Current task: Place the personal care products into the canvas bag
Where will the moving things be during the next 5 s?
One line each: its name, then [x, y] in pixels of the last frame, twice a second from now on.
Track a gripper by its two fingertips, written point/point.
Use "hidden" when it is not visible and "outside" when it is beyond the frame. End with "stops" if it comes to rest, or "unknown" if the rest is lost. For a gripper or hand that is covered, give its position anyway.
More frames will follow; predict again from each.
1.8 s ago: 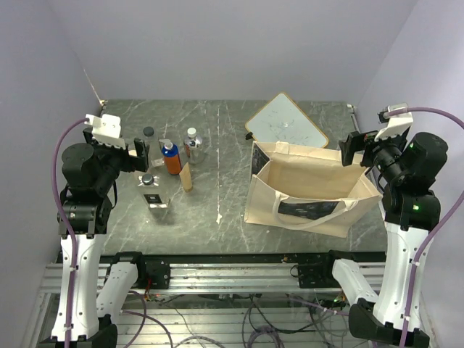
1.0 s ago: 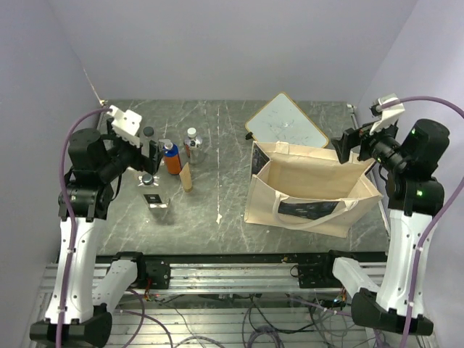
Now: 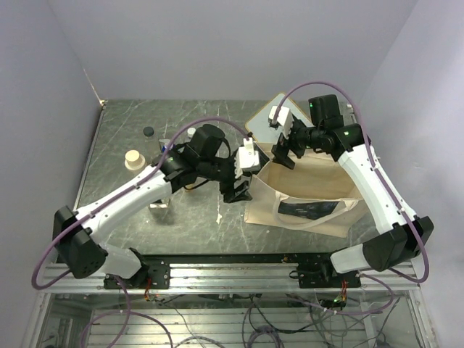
beige canvas tote bag: [308, 189] [308, 187] [308, 186] [308, 185] [307, 184] [308, 185] [309, 187] [308, 188] [304, 184] [298, 176] [294, 173]
robot's left gripper: [251, 176]/[252, 199] [258, 189]/[258, 189] [256, 189]/[256, 189] [259, 151]/[258, 182] [278, 176]/[267, 203] [273, 197]/[273, 197] [272, 199]/[272, 199] [271, 195]/[271, 195] [272, 196]/[272, 196] [264, 188]/[264, 188] [263, 181]/[262, 192]
robot's right gripper: [273, 160]/[281, 137] [277, 149]/[278, 147] [282, 139]/[283, 137] [281, 140]/[283, 139] [279, 141]/[280, 140] [283, 138]/[284, 136] [285, 138]/[287, 136] [283, 142]/[286, 137] [279, 141]/[280, 139] [262, 132]/[264, 129] [259, 136]/[266, 120]

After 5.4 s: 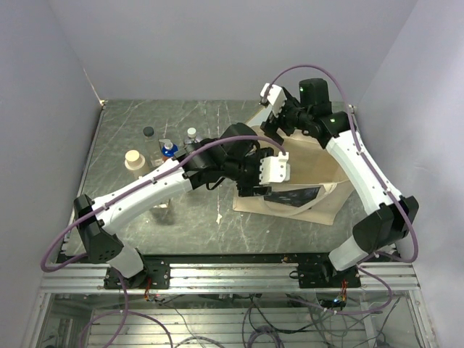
clear square bottle with black label: [153, 192] [153, 192] [153, 192] [153, 192] [153, 192] [153, 193] [166, 195] [192, 198] [201, 199] stops
robot's left gripper: [266, 170]/[265, 192] [253, 154]/[254, 181] [183, 117]/[201, 140] [144, 136]/[168, 151] [138, 163]/[154, 182] [146, 169]/[153, 191] [155, 185]/[161, 195] [190, 185]/[197, 195] [195, 187]/[203, 196] [199, 183]/[212, 201] [150, 151]/[173, 163]
robot's right gripper: [265, 134]/[277, 111] [272, 132]/[288, 108] [273, 128]/[292, 106] [268, 131]/[285, 106] [266, 137]/[282, 111] [266, 141]/[281, 115] [265, 140]/[280, 115] [265, 140]/[280, 114] [259, 140]/[273, 113] [246, 149]/[257, 121] [217, 154]/[228, 123]

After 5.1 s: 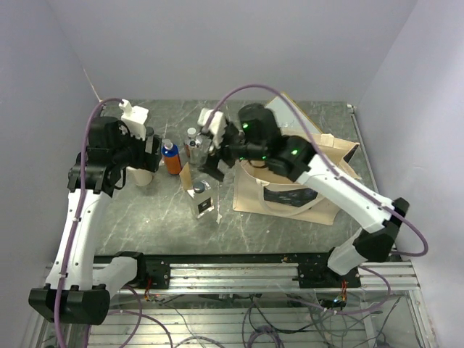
clear square bottle with black label: [202, 199] [202, 199] [202, 199] [202, 199] [202, 199] [202, 199] [202, 199] [202, 200] [205, 203] [212, 189] [233, 160]
robot's left gripper: [136, 147]/[161, 156] [118, 145]/[145, 149] [120, 147]/[147, 150] [122, 149]/[148, 153] [123, 149]/[149, 153] [124, 149]/[150, 153] [125, 148]/[151, 153] [125, 148]/[151, 153] [128, 146]/[154, 152] [136, 136]/[160, 146] [160, 131]/[181, 145]
robot's right gripper: [198, 169]/[208, 138] [188, 189]/[202, 162] [184, 192]/[199, 166] [188, 197]/[202, 173] [194, 200]/[209, 176] [197, 202]/[211, 179] [194, 202]/[207, 180] [195, 202]/[205, 183] [198, 208]/[205, 188] [204, 197]/[205, 173] [233, 155]/[237, 125]

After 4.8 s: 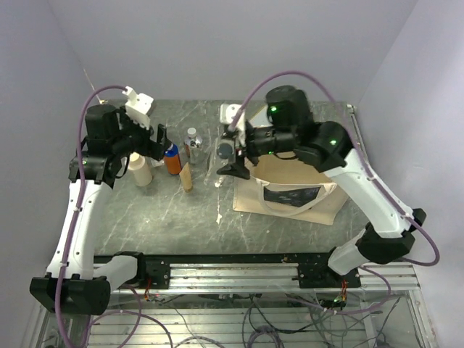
beige canvas tote bag: [293, 175] [293, 175] [293, 175] [293, 175] [292, 175] [292, 176] [288, 176] [286, 177] stops
clear square bottle with black label: [220, 164] [255, 154] [290, 144] [285, 155] [273, 163] [262, 171] [257, 177] [254, 178] [252, 180] [253, 183] [255, 182]
robot's left gripper: [149, 130]/[171, 142] [172, 134]/[190, 149] [218, 133]/[231, 152] [243, 148]/[254, 158] [251, 155]/[252, 156] [251, 158]/[251, 158] [243, 155]/[243, 155] [239, 156]/[239, 156] [240, 157]/[240, 157] [237, 155]/[237, 155] [229, 153]/[229, 153]
robot's right gripper: [217, 170]/[219, 142] [263, 136]/[273, 107] [287, 141]/[299, 117] [280, 154]/[288, 133] [271, 160]/[275, 140] [256, 173]/[257, 153] [251, 180]/[253, 160] [248, 181]/[251, 162] [245, 183]/[248, 164] [247, 185]/[252, 167] [251, 182]/[258, 165]

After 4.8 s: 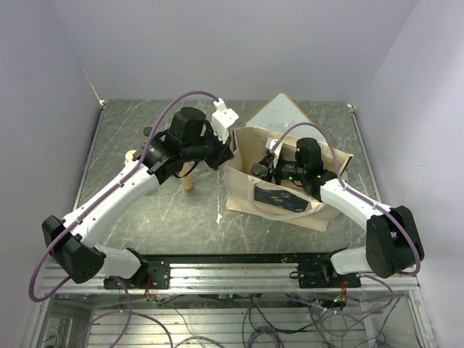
clear square bottle with black label: [256, 182] [253, 181] [248, 181] [245, 181] [245, 183] [246, 183] [249, 183] stops
robot's left gripper: [233, 155]/[233, 155] [225, 153]/[225, 153] [225, 154]/[225, 154] [226, 153]/[226, 153] [227, 153]/[227, 153] [230, 155]/[230, 155] [230, 155]/[230, 155] [231, 155]/[231, 155] [231, 154]/[231, 154] [227, 151]/[236, 161] [215, 139]/[232, 158]
robot's right gripper: [251, 183]/[257, 165] [252, 184]/[257, 166] [241, 185]/[244, 166] [238, 181]/[241, 163] [238, 186]/[241, 167] [239, 185]/[241, 167] [239, 183]/[243, 163] [237, 175]/[240, 150] [248, 157]/[254, 130] [265, 148]/[277, 119] [275, 149]/[288, 119]

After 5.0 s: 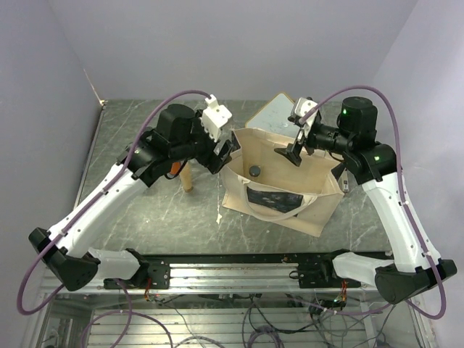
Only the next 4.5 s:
orange and blue pump bottle: [171, 158] [171, 158] [171, 158] [171, 158] [171, 158] [171, 158] [172, 158] [172, 159] [171, 158] [165, 170]
robot's left gripper: [215, 138]/[231, 158] [168, 119]/[191, 133] [141, 125]/[163, 134] [155, 135]/[171, 145] [162, 139]/[173, 147] [164, 141]/[171, 147] [165, 138]/[172, 144] [164, 139]/[172, 145] [168, 142]/[169, 143] [164, 152]/[165, 153]

